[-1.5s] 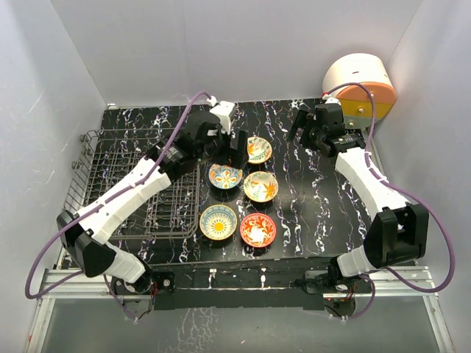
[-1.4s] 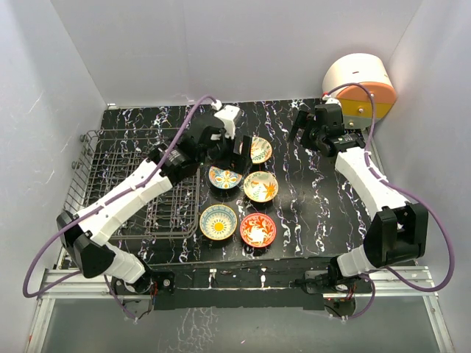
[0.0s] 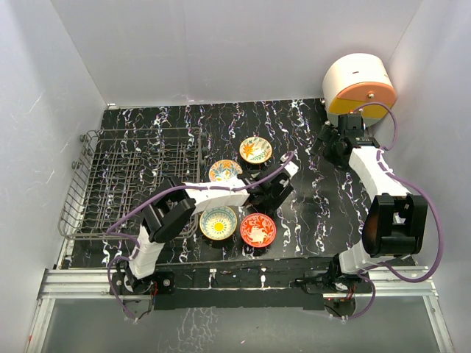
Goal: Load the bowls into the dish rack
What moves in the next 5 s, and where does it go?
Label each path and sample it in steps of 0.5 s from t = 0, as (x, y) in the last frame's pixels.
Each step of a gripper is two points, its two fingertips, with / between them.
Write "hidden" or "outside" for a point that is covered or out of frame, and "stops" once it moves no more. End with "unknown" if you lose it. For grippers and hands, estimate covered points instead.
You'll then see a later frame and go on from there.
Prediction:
cream bowl with orange flowers: hidden hidden hidden (237, 130) (175, 143) (175, 145) (180, 143) (185, 143) (187, 146) (185, 150) (181, 156)
robot's left gripper: (263, 191)/(276, 202) (266, 195)/(272, 201) (277, 193)/(278, 194) (255, 124)/(257, 125) (169, 133)/(170, 131) (172, 131)/(172, 130) (178, 133)/(178, 132) (183, 128)/(183, 127) (184, 135)/(184, 134) (178, 143)/(178, 139) (170, 152)/(171, 144)

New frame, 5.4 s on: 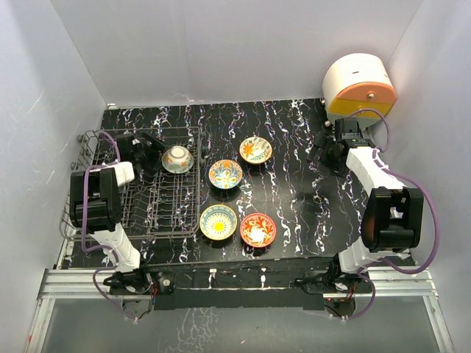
blue and orange patterned bowl: (225, 174) (225, 174) (225, 174) (225, 174) (225, 174) (225, 174) (222, 160) (186, 170) (185, 171) (188, 173) (187, 180)
robot's left gripper: (165, 162)/(172, 145) (147, 150)/(163, 133) (219, 145)/(244, 145) (227, 172)/(247, 180) (234, 178)/(242, 181) (233, 180)/(235, 180) (241, 158)/(243, 159) (182, 150)/(183, 149) (184, 162)/(184, 161) (186, 160)/(186, 159) (183, 170)/(183, 169)

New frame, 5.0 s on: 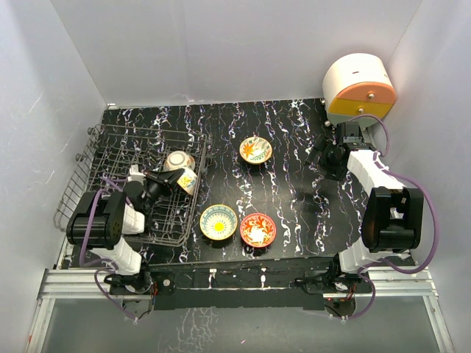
blue and orange patterned bowl: (187, 181) (184, 185) (180, 188) (175, 193) (174, 204) (174, 207) (174, 207) (174, 207) (174, 207) hidden hidden
robot's left gripper: (183, 171)/(183, 170) (178, 178)/(178, 176) (173, 185)/(174, 179) (165, 190)/(169, 181) (156, 198)/(167, 185) (141, 182)/(156, 165) (205, 162)/(229, 160) (241, 148)/(263, 154) (262, 150)/(280, 161) (259, 155)/(269, 161) (264, 155)/(265, 156)
robot's right gripper: (306, 164)/(327, 175) (306, 164)/(326, 176) (306, 164)/(326, 175) (305, 163)/(326, 175) (305, 163)/(325, 175) (304, 165)/(324, 176) (303, 166)/(323, 178) (303, 158)/(322, 171) (310, 152)/(326, 167) (315, 151)/(331, 167) (314, 155)/(330, 170)

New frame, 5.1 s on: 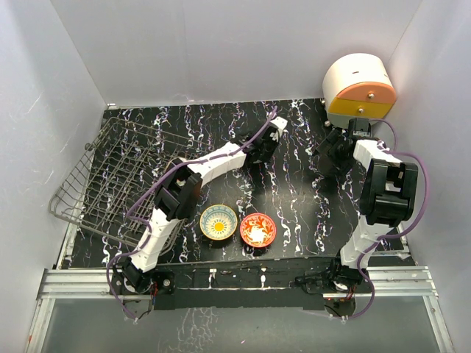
cream bowl with green leaves and orange flower: hidden (205, 124) (142, 141) (137, 140) (138, 141) (138, 143) (132, 149) (132, 156) (132, 161) stops
robot's left gripper: (267, 154)/(269, 155) (202, 106)/(204, 105) (131, 128)/(132, 127) (129, 130)/(129, 129) (128, 131)/(127, 130) (130, 136)/(129, 135) (123, 150)/(121, 145) (124, 167)/(121, 150) (111, 171)/(115, 147) (163, 148)/(184, 134) (224, 197)/(248, 203)

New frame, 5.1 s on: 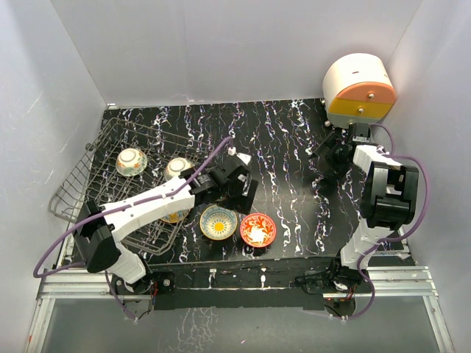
yellow and blue sun-pattern bowl: (218, 222) (218, 222) hidden (213, 221) hidden (184, 156) (126, 168) (115, 160) (111, 163) (108, 169) (109, 181)
robot's left gripper: (224, 201)/(248, 209) (218, 231)/(239, 242) (216, 230)/(232, 240) (221, 235)/(227, 239) (232, 224)/(234, 225) (193, 150)/(195, 150) (127, 162)/(128, 160) (113, 151)/(113, 149) (107, 155)/(107, 154) (104, 165)/(104, 163) (108, 186)/(107, 180)
robot's right gripper: (310, 158)/(325, 173) (311, 161)/(326, 176) (310, 162)/(325, 178) (310, 162)/(325, 178) (310, 163)/(326, 178) (310, 162)/(325, 178) (306, 162)/(320, 178) (303, 166)/(317, 181) (301, 163)/(314, 179) stops

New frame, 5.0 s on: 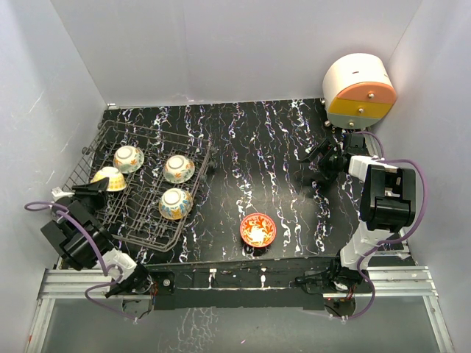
cream bowl with green leaves and orange flower: (128, 159) (126, 161) (121, 164) stops
yellow and blue sun-pattern bowl: (109, 180) (105, 191) (104, 197) (105, 199) hidden (105, 200) stops
red floral bowl: (258, 230) (258, 230) (258, 230) (258, 230) (258, 230) (258, 230) (258, 230) (257, 228) (255, 225) (217, 196) (177, 166)
robot's left gripper: (108, 184)/(107, 179) (101, 205)/(99, 187) (98, 217)/(96, 192) (90, 208)/(96, 183) (155, 156)/(177, 143) (236, 188)/(260, 202) (266, 225)/(284, 245) (263, 231)/(278, 246) (266, 234)/(268, 235) (254, 205)/(256, 206) (187, 159)/(189, 159)

